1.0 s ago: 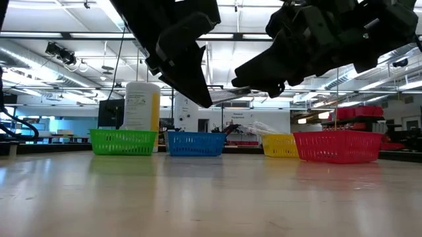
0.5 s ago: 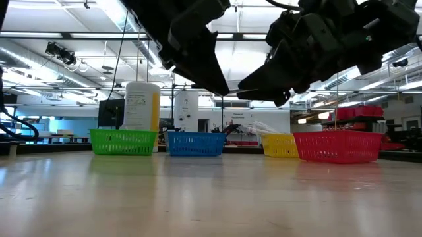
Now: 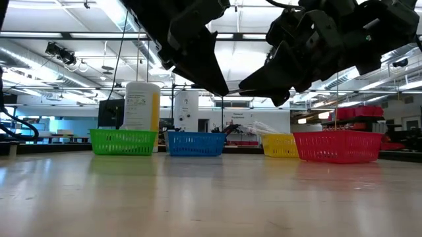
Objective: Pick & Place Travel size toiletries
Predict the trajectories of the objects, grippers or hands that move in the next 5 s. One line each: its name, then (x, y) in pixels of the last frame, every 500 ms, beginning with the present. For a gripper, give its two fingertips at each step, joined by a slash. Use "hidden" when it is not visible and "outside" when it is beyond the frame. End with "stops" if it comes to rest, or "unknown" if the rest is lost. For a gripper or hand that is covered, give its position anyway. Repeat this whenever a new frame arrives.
small silver toiletry tube: (239, 92) (238, 97) (237, 102) (284, 108) (318, 132) hidden hidden hidden hidden hidden hidden
robot's left gripper: (221, 93)/(225, 92) (221, 95)/(225, 95) (223, 98)/(228, 97) (222, 100)/(230, 99) (223, 100)/(230, 98) (203, 92)/(210, 90) (132, 37)/(136, 34) (112, 23)/(104, 15) (111, 46)/(107, 41) (102, 60)/(93, 54) (102, 60)/(93, 53)
robot's right gripper: (242, 88)/(240, 94) (242, 90)/(241, 92) (244, 99)/(243, 100) (281, 107)/(281, 107) (322, 130)/(324, 129) (303, 109)/(308, 110) (303, 36)/(299, 42) (333, 11)/(325, 17) (359, 20)/(348, 26) (379, 29)/(364, 37) (379, 30)/(365, 38)

